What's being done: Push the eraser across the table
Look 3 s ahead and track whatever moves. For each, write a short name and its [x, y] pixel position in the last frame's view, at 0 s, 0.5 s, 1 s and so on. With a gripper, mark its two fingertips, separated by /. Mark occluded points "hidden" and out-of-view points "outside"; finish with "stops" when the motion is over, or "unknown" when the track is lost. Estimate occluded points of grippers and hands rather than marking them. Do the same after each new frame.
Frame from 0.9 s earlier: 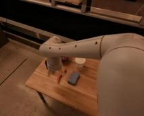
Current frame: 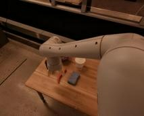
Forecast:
robot's right gripper: [51, 76]/[65, 75] [51, 76]/[65, 75] [51, 76]/[65, 75] [51, 76]/[65, 75] [54, 70]/[68, 73] [59, 64]/[71, 69] [52, 68]/[64, 71]

